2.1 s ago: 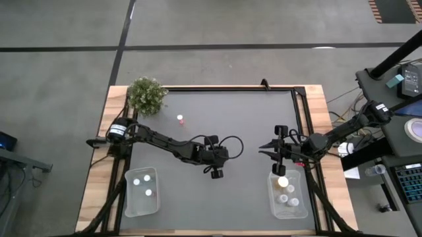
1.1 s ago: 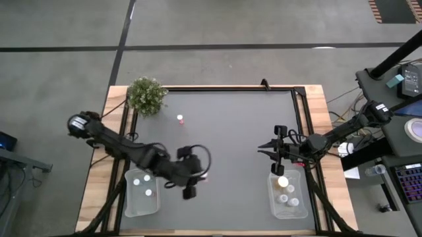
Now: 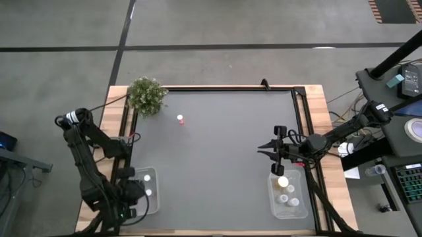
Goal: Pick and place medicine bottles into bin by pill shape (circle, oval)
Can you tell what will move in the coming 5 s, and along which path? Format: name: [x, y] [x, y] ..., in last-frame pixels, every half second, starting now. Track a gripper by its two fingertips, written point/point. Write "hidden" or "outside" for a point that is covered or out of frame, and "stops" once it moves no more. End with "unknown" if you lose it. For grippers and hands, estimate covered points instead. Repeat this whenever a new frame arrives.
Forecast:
robot's left gripper: [141, 191]/[141, 196] [142, 190]/[142, 195] [142, 189]/[143, 194] [140, 189]/[141, 196] [141, 189]/[142, 197] [146, 187]/[148, 194] [144, 187]/[146, 194] [147, 188]/[149, 196] stops

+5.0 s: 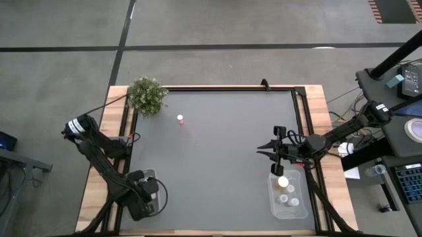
white-capped bottle of pink pills: hidden hidden [166, 178] [199, 164] [225, 163] [226, 162] [229, 161] [231, 161] [234, 161] stops
robot's left gripper: [148, 193]/[149, 196] [145, 190]/[145, 193] [162, 177]/[163, 180] [196, 162]/[196, 166] [224, 161]/[225, 164] [226, 160]/[226, 164] [231, 160]/[232, 164] [234, 159]/[235, 163] stops
robot's right gripper: [257, 151]/[257, 149] [257, 151]/[257, 149] [257, 151]/[257, 149] [251, 159]/[251, 157] [237, 166]/[237, 165] [234, 165]/[234, 157] stops

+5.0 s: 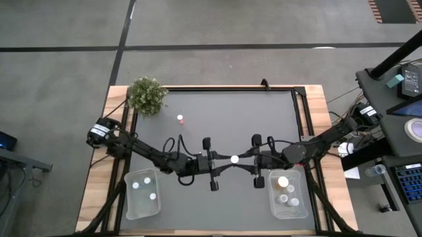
white-capped bottle of pink pills: [235, 160] [235, 161] [235, 160] [235, 158] [233, 153] [233, 151] [233, 151] [233, 151] [233, 153] [217, 161] hidden
robot's left gripper: [235, 158]/[235, 162] [235, 159]/[236, 163] [235, 157]/[236, 166] [223, 153]/[224, 165] [226, 148]/[228, 159] [229, 142]/[232, 153] [233, 146]/[235, 156] [233, 148]/[234, 153] [233, 151]/[234, 156] [212, 162]/[214, 166] [179, 187]/[180, 191]
robot's right gripper: [234, 164]/[233, 158] [234, 163]/[234, 159] [233, 162]/[233, 159] [235, 159]/[235, 155] [233, 152]/[234, 149] [233, 152]/[234, 149] [233, 152]/[234, 148] [234, 152]/[234, 148] [234, 153]/[235, 145] [242, 152]/[243, 141] [243, 152]/[243, 140]

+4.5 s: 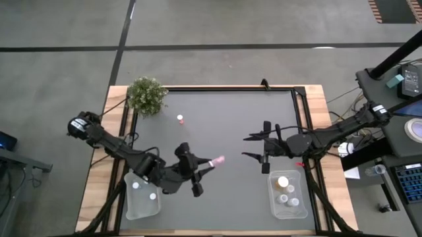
white-capped bottle of pink pills: [217, 161] hidden hidden hidden hidden hidden hidden hidden [138, 197] stops
robot's left gripper: [212, 162]/[214, 166] [179, 187]/[180, 191] [134, 200]/[137, 204] [138, 201]/[141, 204] [138, 198]/[141, 202] [137, 196]/[141, 203] [136, 197]/[140, 204] [170, 180]/[170, 188] [191, 159]/[191, 168] [182, 135]/[183, 144] [175, 131]/[177, 140]
robot's right gripper: [242, 152]/[243, 141] [243, 152]/[243, 140] [239, 148]/[240, 137] [239, 148]/[240, 137] [239, 148]/[240, 137] [239, 148]/[241, 137] [239, 148]/[241, 137] [238, 149]/[240, 138] [225, 151]/[227, 141] [207, 129]/[211, 120] [189, 121]/[192, 113]

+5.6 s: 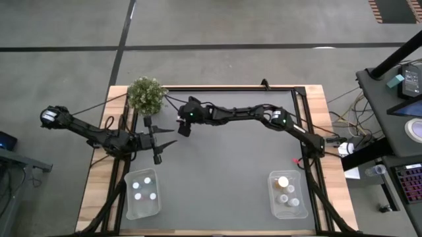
white-capped bottle of pink pills: [181, 120] [181, 120] hidden hidden [194, 172] [200, 180] stops
robot's left gripper: [174, 131]/[176, 139] [174, 131]/[176, 139] [174, 130]/[176, 139] [174, 131]/[176, 139] [175, 131]/[177, 139] [177, 132]/[179, 141] [183, 136]/[185, 144] [187, 137]/[189, 146] [187, 137]/[189, 146] [191, 144]/[192, 152] [201, 169]/[202, 177]
robot's right gripper: [178, 117]/[182, 110] [179, 117]/[181, 112] [180, 119]/[181, 116] [186, 142]/[187, 138] [192, 173]/[192, 169] [198, 180]/[198, 176] [198, 181]/[198, 177] [199, 181]/[199, 176] [200, 182]/[200, 173] [221, 176]/[221, 167] [240, 162]/[240, 153]

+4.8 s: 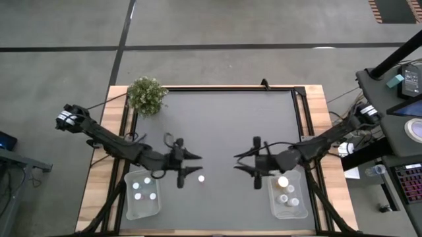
robot's left gripper: [201, 157]/[202, 165] [200, 178]/[201, 186] [200, 172]/[201, 184] [202, 174]/[203, 183] [202, 176]/[202, 180] [201, 181]/[202, 186] [158, 197]/[159, 202] [143, 198]/[143, 203] [145, 198]/[146, 202] stops
robot's right gripper: [233, 167]/[233, 158] [248, 158]/[248, 149] stops

